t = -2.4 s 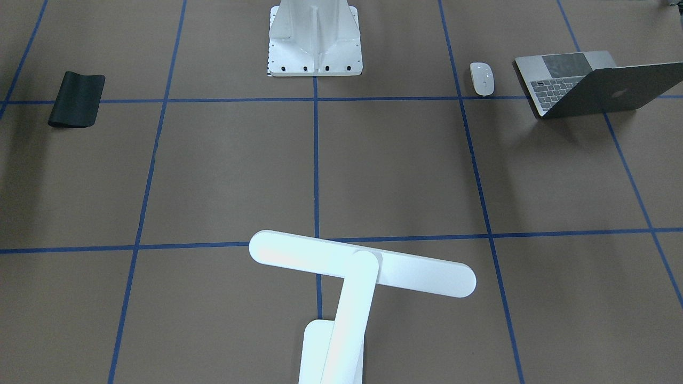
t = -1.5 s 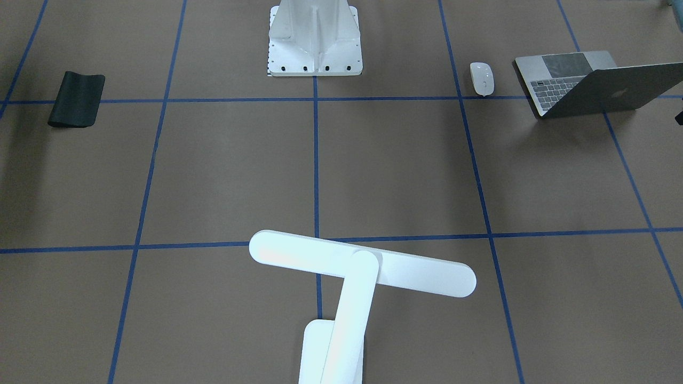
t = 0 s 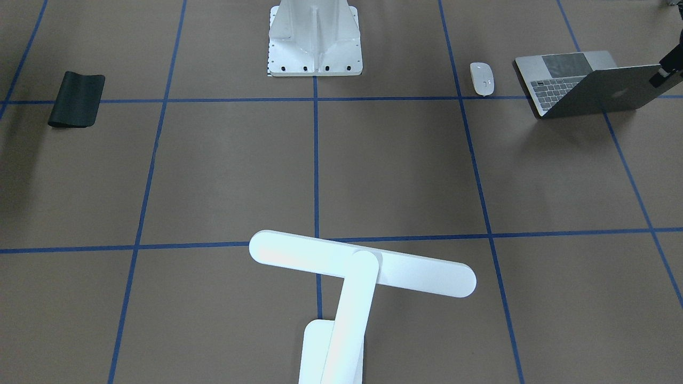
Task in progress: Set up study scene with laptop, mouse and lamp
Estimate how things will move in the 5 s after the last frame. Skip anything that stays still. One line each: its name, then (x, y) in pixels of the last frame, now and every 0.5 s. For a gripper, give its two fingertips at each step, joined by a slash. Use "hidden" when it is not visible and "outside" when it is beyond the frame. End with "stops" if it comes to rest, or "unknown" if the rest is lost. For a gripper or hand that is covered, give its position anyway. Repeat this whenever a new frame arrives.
grey laptop: (592, 84) (592, 84) (592, 84) (592, 84) (592, 84) (593, 86) (595, 89) (598, 92) (595, 103) (593, 115) (589, 126)
robot's left gripper: (682, 79)/(654, 85) (671, 67)/(660, 87) (662, 44)/(656, 69) (656, 43)/(660, 69) (658, 55)/(666, 82) (659, 65)/(667, 91) (657, 80)/(660, 88) (651, 84)/(652, 87) (630, 88)/(630, 89) (626, 94)/(626, 96) (636, 108)/(636, 111)

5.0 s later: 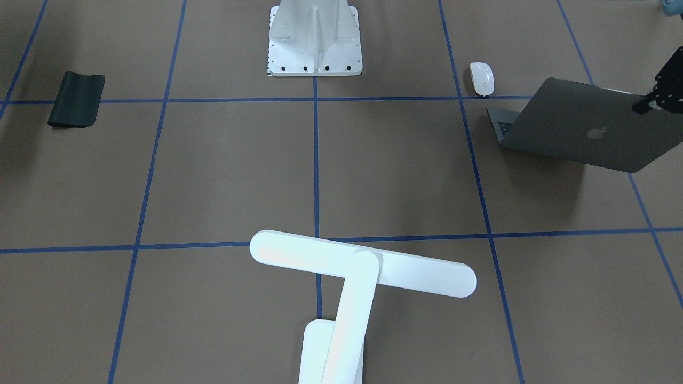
grey laptop: (590, 126) (568, 140) (498, 167) (443, 194) (403, 219) (362, 245) (353, 248) stops
robot's left gripper: (636, 108)/(636, 110) (616, 122)/(616, 125) (533, 145)/(533, 148) (473, 198)/(473, 201) (411, 249)/(411, 252) (381, 256)/(382, 259) (385, 254)/(387, 272) (451, 214)/(450, 255) (540, 197)/(534, 228) (617, 200)/(599, 216) outside

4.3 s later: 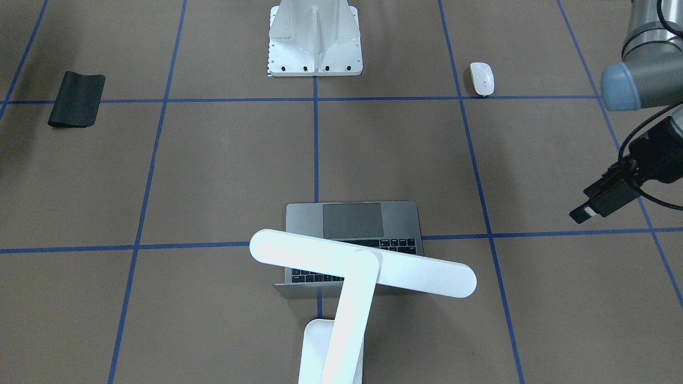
black mouse pad: (77, 100) (77, 100) (77, 100) (77, 100) (78, 100) (79, 100) (82, 101) (91, 109) (114, 134) (137, 159) (171, 174)
robot's left gripper: (588, 197)/(574, 218) outside/(655, 217) outside outside outside outside outside outside outside stops
robot's right gripper: outside outside (2, 100)/outside (58, 90)/(30, 94) (78, 92)/(45, 94) (85, 94)/(54, 94) (73, 96)/(66, 96) (73, 97)/(73, 97) (85, 118)/(85, 118) (124, 150)/(123, 150) (166, 156)/(165, 156)

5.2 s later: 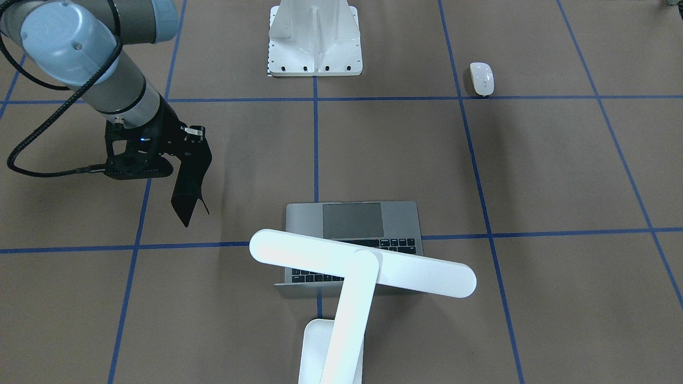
black mouse pad: (191, 177) (210, 195) (228, 214) (241, 226) stops
robot's left gripper: outside outside outside outside outside (643, 98)/(610, 101) (577, 96)/(543, 100) (527, 91)/(493, 94) (510, 81)/(478, 83) (499, 76)/(468, 78) (497, 76)/(469, 77)
robot's right gripper: (187, 159)/(186, 159) (217, 179)/(215, 179) (234, 180)/(204, 182) (216, 182)/(172, 183) (162, 175)/(119, 178) (94, 162)/(48, 169) (47, 151)/outside (34, 147)/outside stops

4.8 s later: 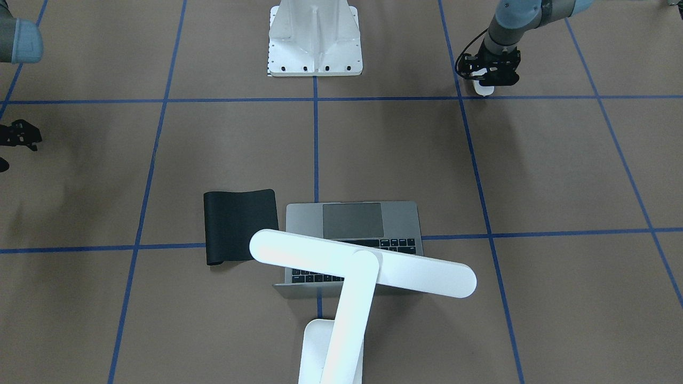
white computer mouse: (482, 79) (486, 82) (476, 80) (425, 99) (367, 122) (315, 147) (270, 175) (249, 195) (248, 204) (249, 210) (249, 216)
robot's left gripper: (497, 76)/(467, 77) (496, 77)/(475, 77) (486, 75)/(466, 75) (434, 91)/(414, 87) (378, 121)/(357, 116) (323, 146)/(300, 142) (280, 176)/(255, 174) (258, 194)/(233, 193) (266, 201)/(232, 201) (279, 190)/(239, 187) (360, 139)/(323, 134)
robot's right gripper: (32, 148)/outside (30, 148)/outside (27, 148)/outside (26, 148)/outside (30, 149)/outside (26, 150)/outside (23, 149)/outside (21, 150)/outside (23, 154)/outside (26, 164)/outside (16, 166)/outside

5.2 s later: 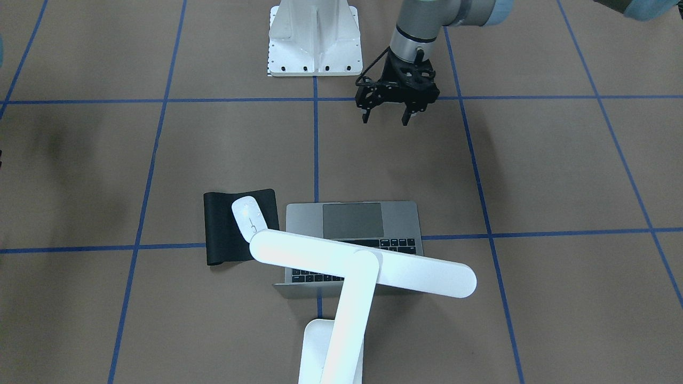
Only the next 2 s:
robot's left gripper: (402, 125)/(366, 123) (512, 138)/(474, 138) (624, 153)/(582, 149) outside/(673, 153) outside

